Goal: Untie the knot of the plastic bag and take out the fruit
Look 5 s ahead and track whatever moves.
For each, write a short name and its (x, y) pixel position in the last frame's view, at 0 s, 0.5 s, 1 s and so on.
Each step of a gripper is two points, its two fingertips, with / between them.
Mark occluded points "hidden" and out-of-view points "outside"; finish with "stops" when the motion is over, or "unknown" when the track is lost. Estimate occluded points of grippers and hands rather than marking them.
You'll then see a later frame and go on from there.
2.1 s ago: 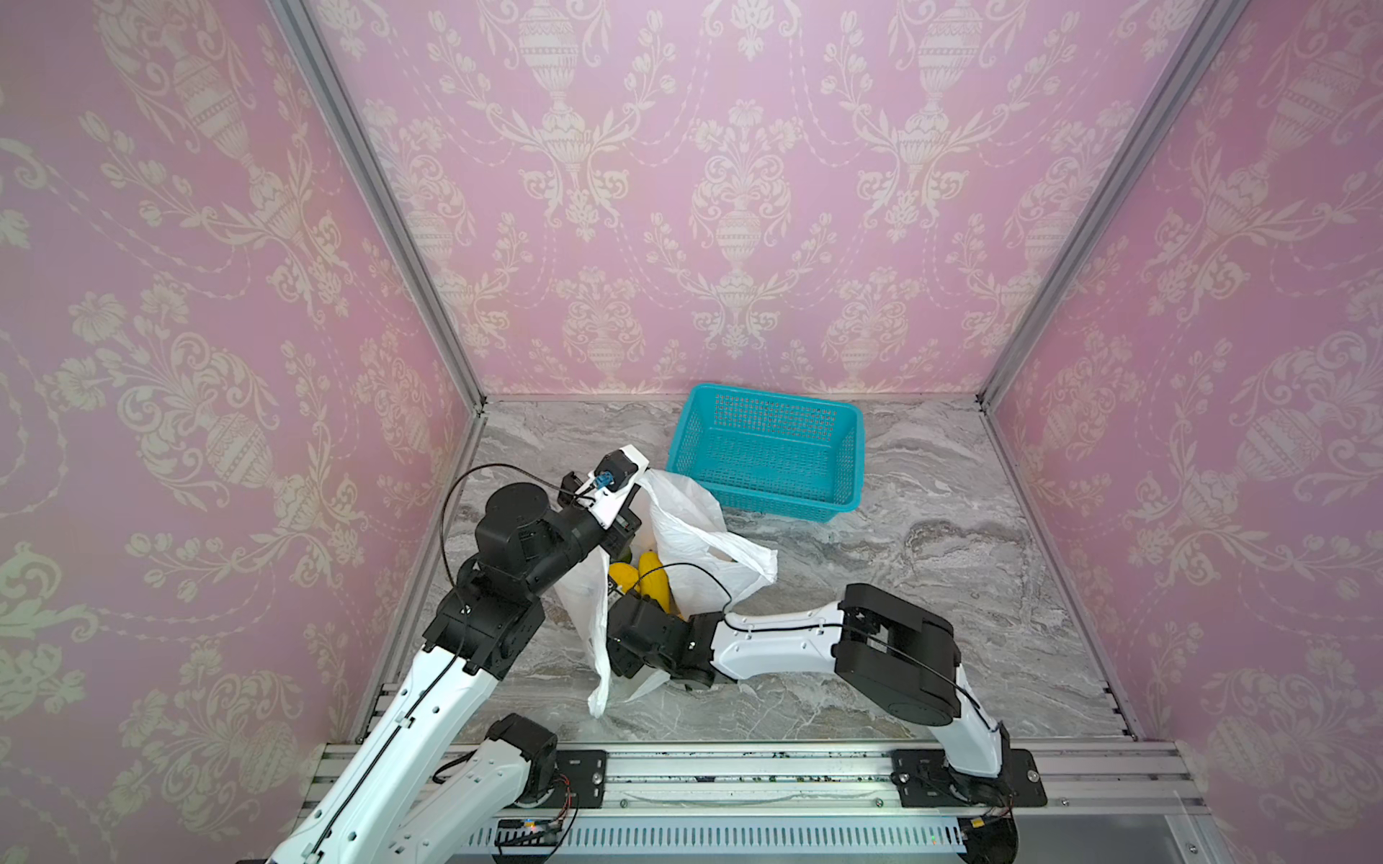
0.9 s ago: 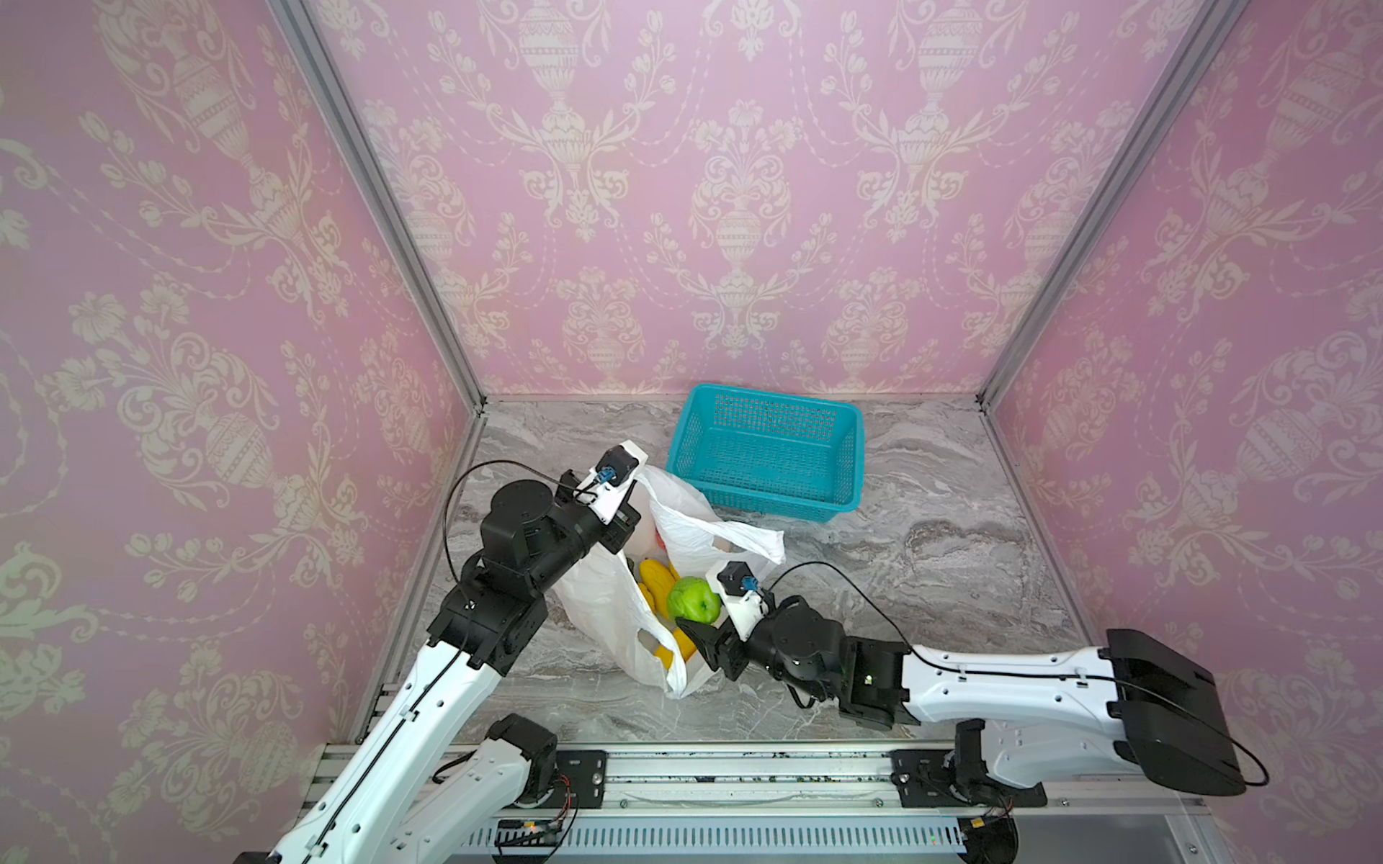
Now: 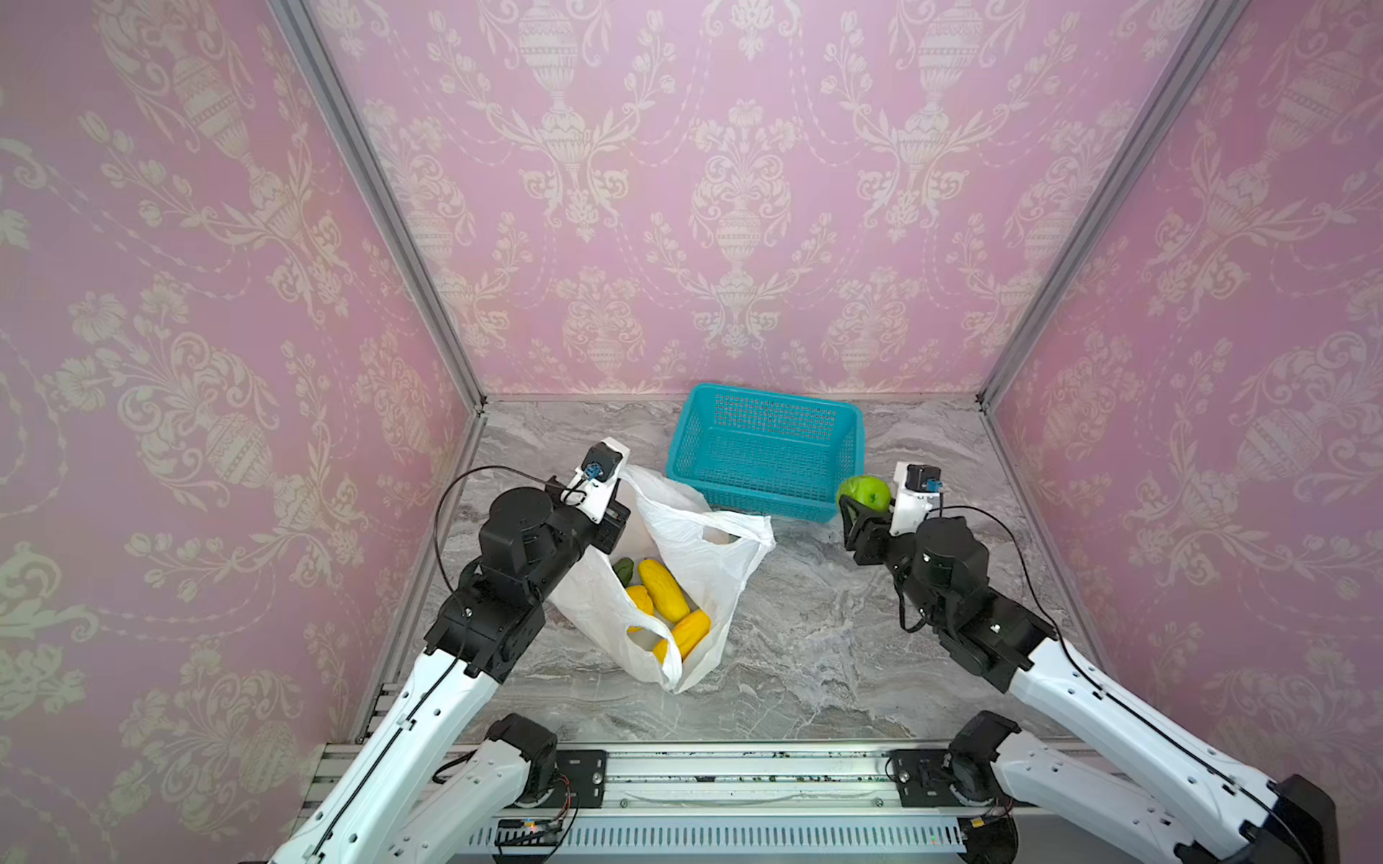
teal plastic basket: (767, 451) (770, 455) (777, 462) (792, 485) (802, 502) (808, 511) stops
round green fruit: (864, 499) (835, 483) (831, 491) (839, 533) (837, 555) (838, 562) hidden (825, 559) stops
robot's right gripper: (842, 499)/(876, 498) (795, 470)/(824, 472) (814, 501)/(844, 502) (828, 539)/(860, 540) (822, 569)/(854, 568) (815, 553)/(848, 554) (800, 546)/(846, 548) (780, 482)/(831, 487) (796, 472)/(839, 464) (717, 568)/(723, 549) (695, 630)/(699, 592)

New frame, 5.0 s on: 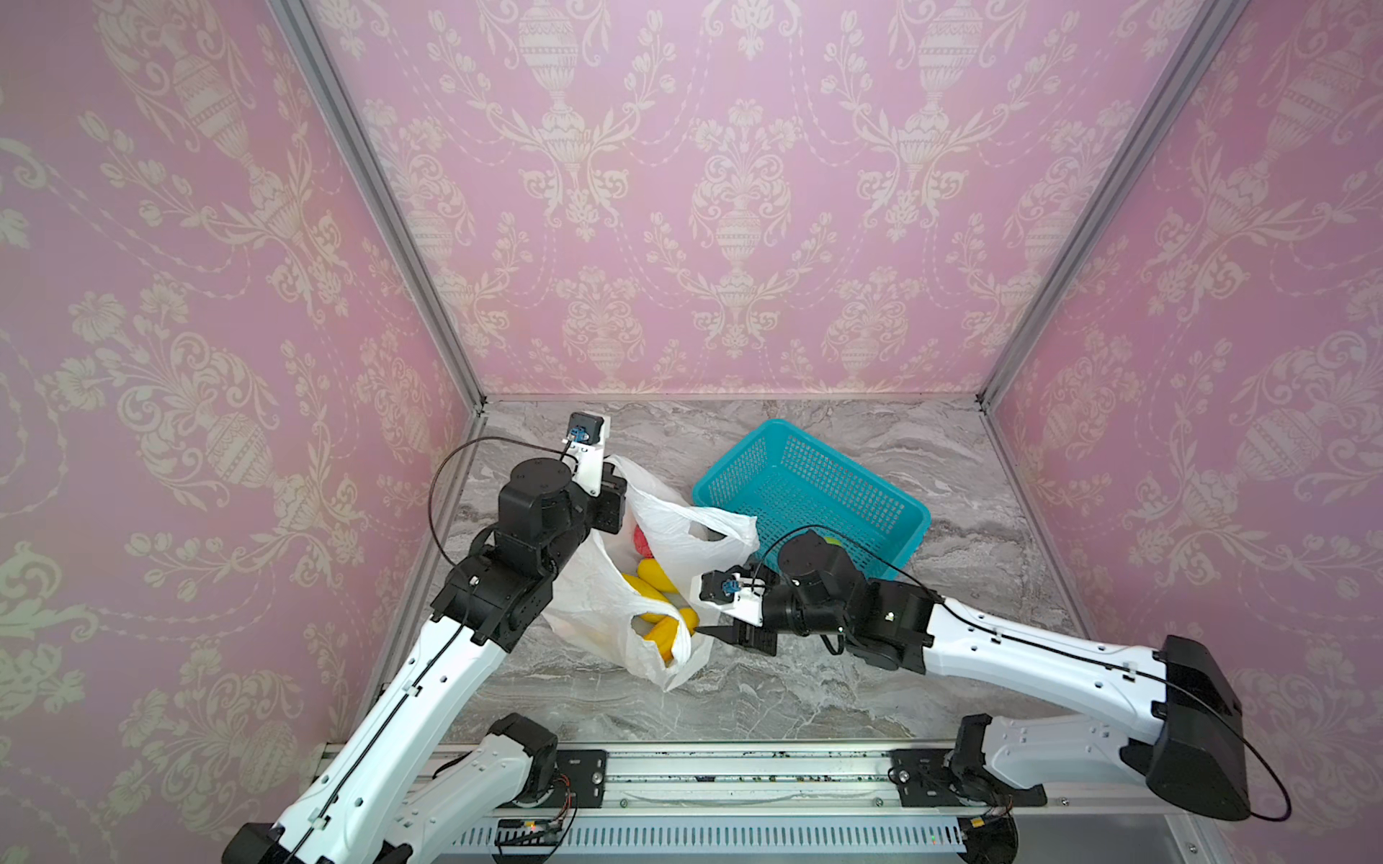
oblong yellow fruit: (659, 581) (659, 581) hidden hidden hidden (698, 542) (836, 465) (830, 499) (809, 519) (786, 525) (778, 516)
robot's right gripper: (695, 630)/(699, 592) (660, 629)/(661, 621) (628, 614)/(638, 586) (616, 609)/(627, 583) (625, 590)/(633, 572) (685, 557)/(695, 539) (819, 470)/(835, 465) (818, 494)/(832, 494) (812, 487)/(845, 488) (735, 545)/(749, 523) (672, 572)/(685, 545)

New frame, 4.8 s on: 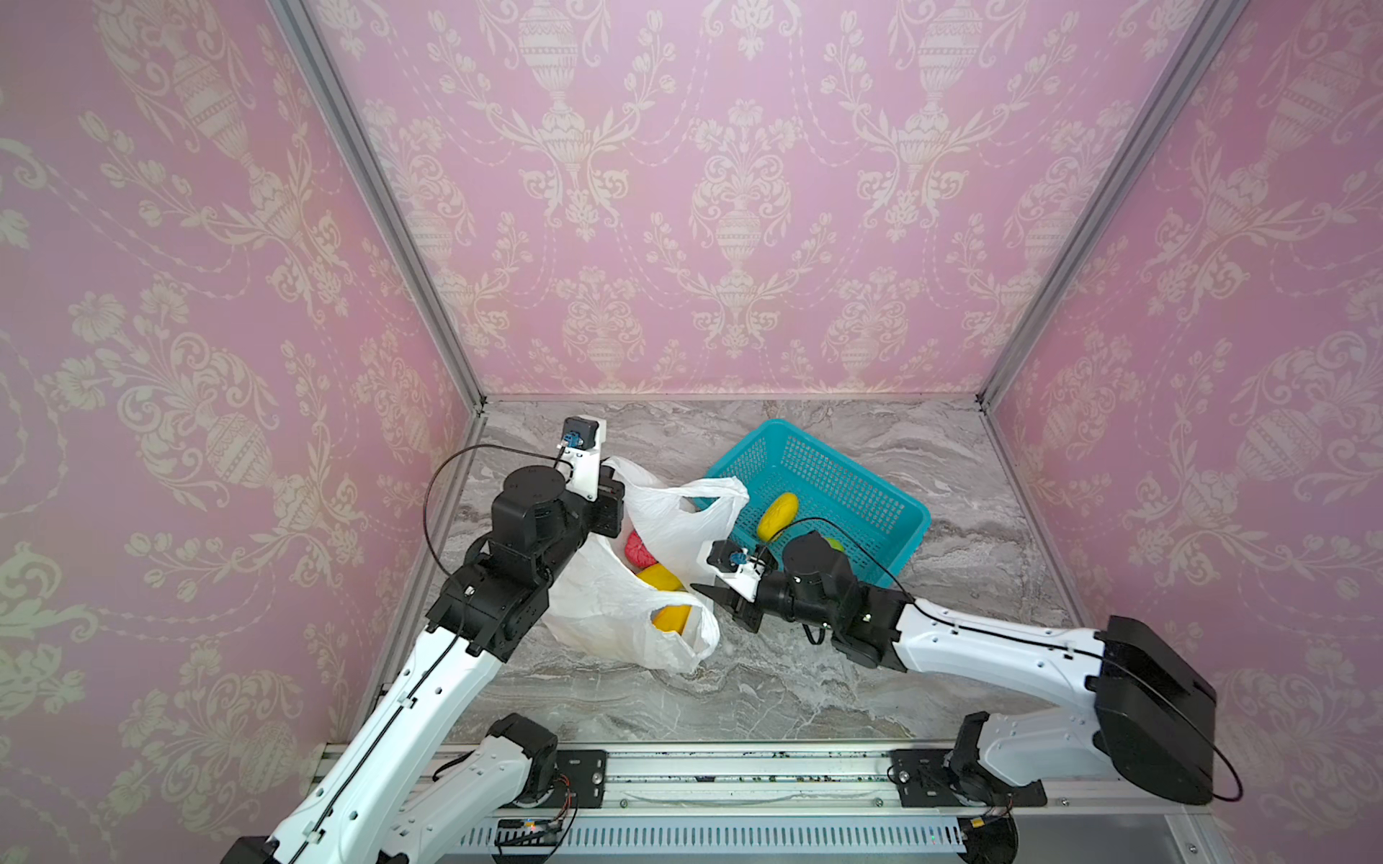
oblong orange fruit: (670, 618) (676, 590) hidden hidden (672, 590) hidden hidden (656, 620) (645, 621) stops
robot's right gripper: (692, 584)/(699, 565) (656, 541)/(674, 505) (648, 536)/(665, 500) (642, 530)/(662, 496) (653, 528)/(670, 499) (643, 599)/(650, 567) (621, 649)/(624, 599) (564, 616)/(569, 563) (540, 601)/(542, 551) (560, 614)/(562, 562) (543, 597)/(545, 549)

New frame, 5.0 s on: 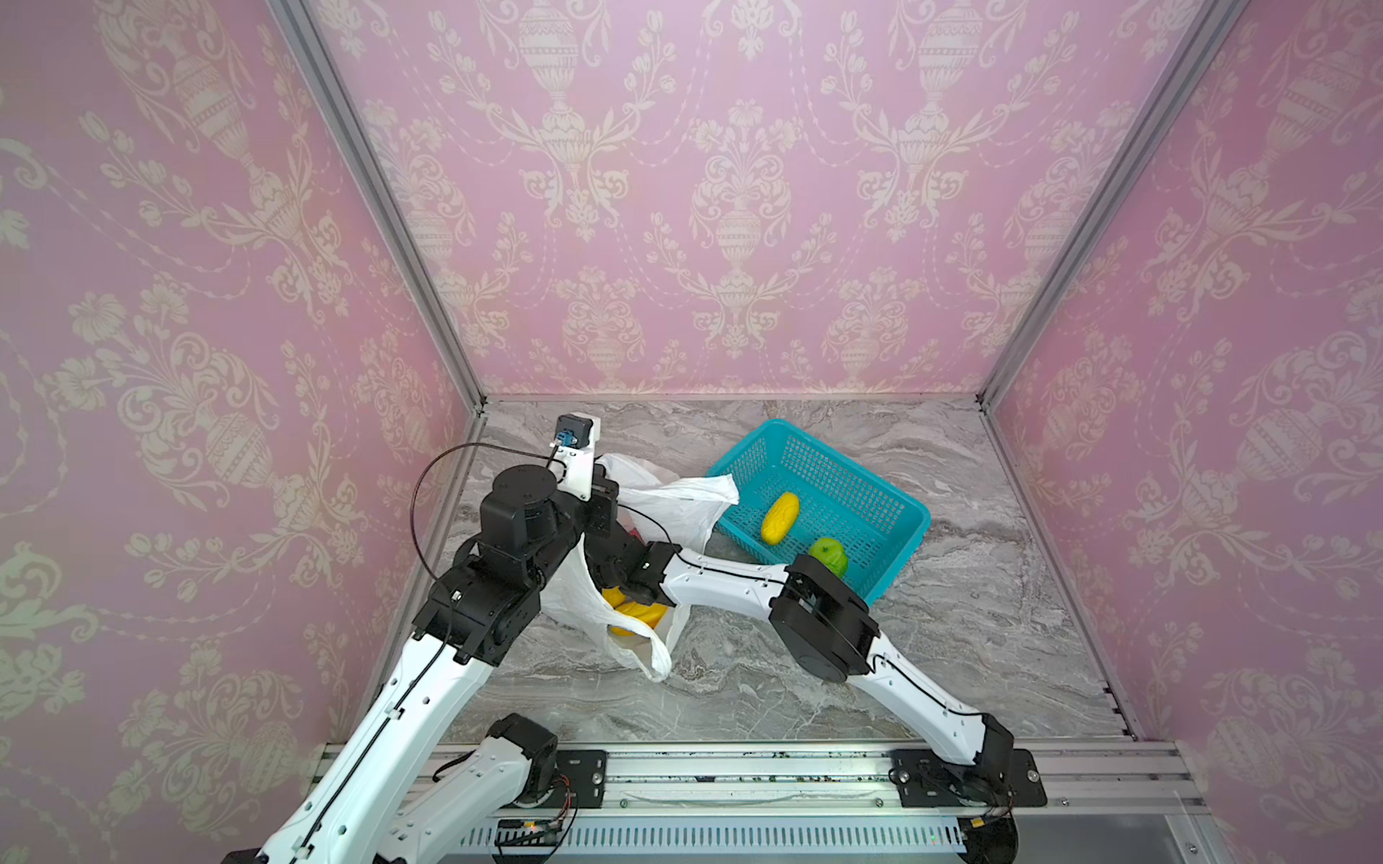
oblong orange fruit: (637, 618) (644, 622) (650, 619) (652, 619) (646, 611) (641, 595) (631, 577) (626, 573) (628, 588) (621, 589) (616, 588)
robot's right gripper: (544, 598)/(546, 550) (557, 604)/(560, 561) (576, 598)/(580, 559) (618, 616)/(625, 564) (644, 610)/(653, 558) (658, 592)/(672, 543) (627, 560)/(644, 517) (630, 563)/(641, 538) (608, 590)/(626, 554) (645, 620)/(660, 569) (647, 610)/(655, 584)

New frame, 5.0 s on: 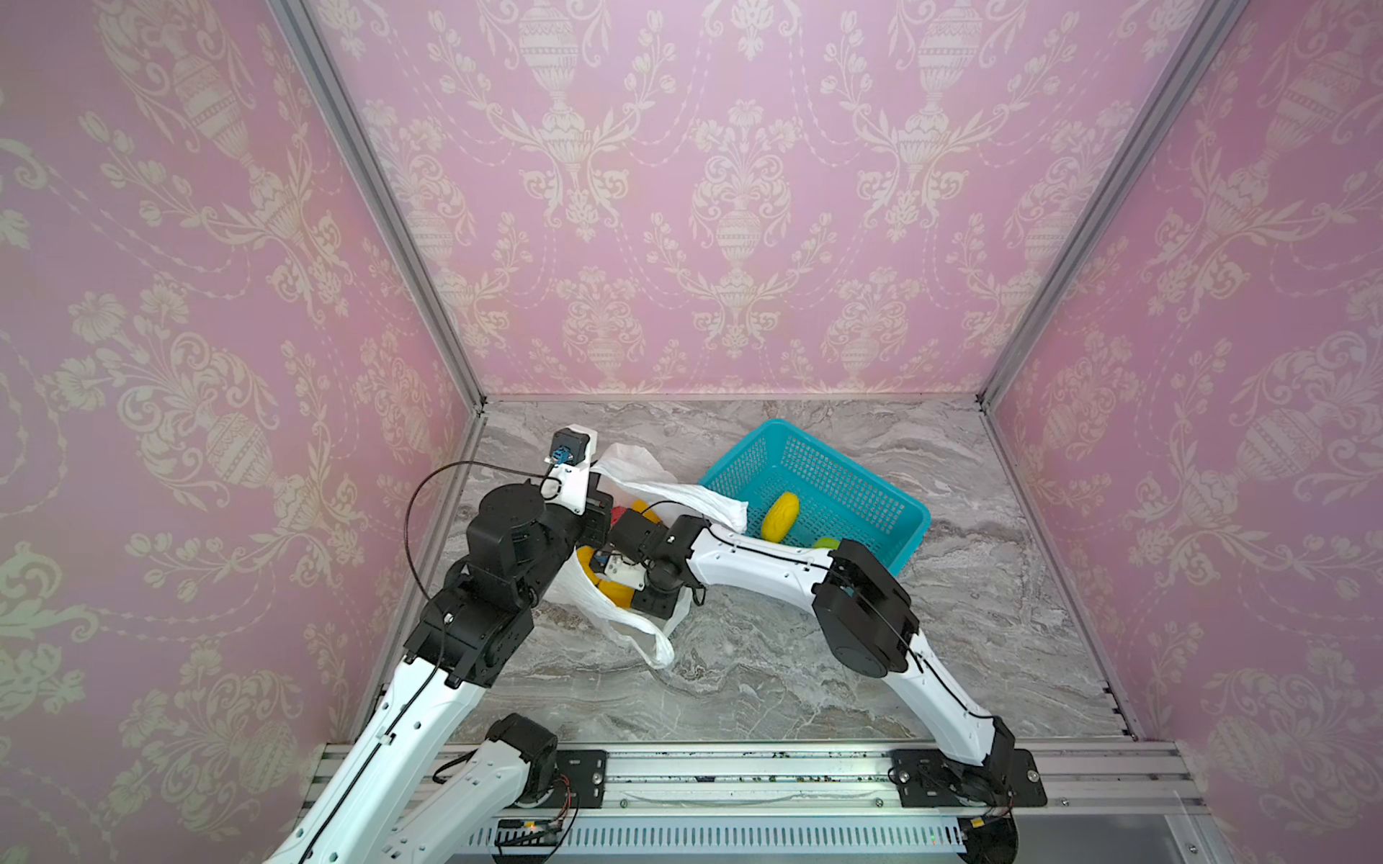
oblong orange fruit: (616, 588) (637, 562) (756, 486) (812, 470) (830, 463) (815, 492) stops
robot's right gripper: (647, 610)/(655, 584) (660, 578)/(667, 558) (758, 513)/(771, 498) (821, 478)/(837, 477) (827, 491)/(843, 492) (825, 498)/(862, 499) (760, 542)/(777, 519) (664, 620)/(668, 596) (617, 588)/(626, 550) (616, 573)/(628, 528) (634, 558)/(646, 525)

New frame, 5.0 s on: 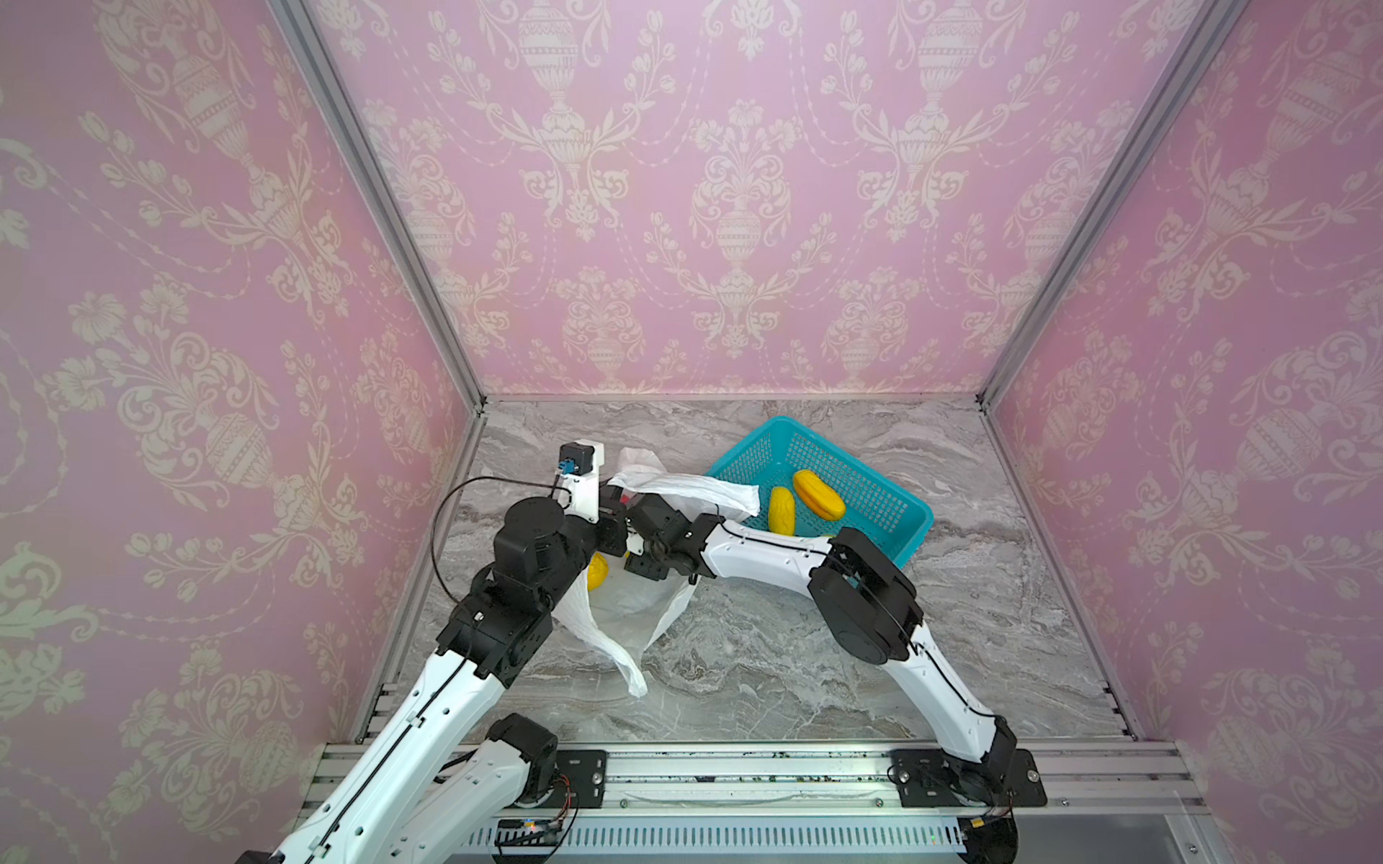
long yellow mango: hidden (653, 549) (691, 566) (816, 499) (842, 490) (844, 514) (847, 536) stops
robot's right gripper: (634, 558)/(646, 525) (643, 563)/(651, 541) (676, 580)/(682, 557) (802, 501)/(818, 489) (830, 480)/(846, 479) (823, 491)/(847, 490) (821, 491)/(854, 487) (737, 583)/(749, 557) (634, 583)/(642, 569) (558, 612)/(569, 596) (561, 602)/(588, 577)

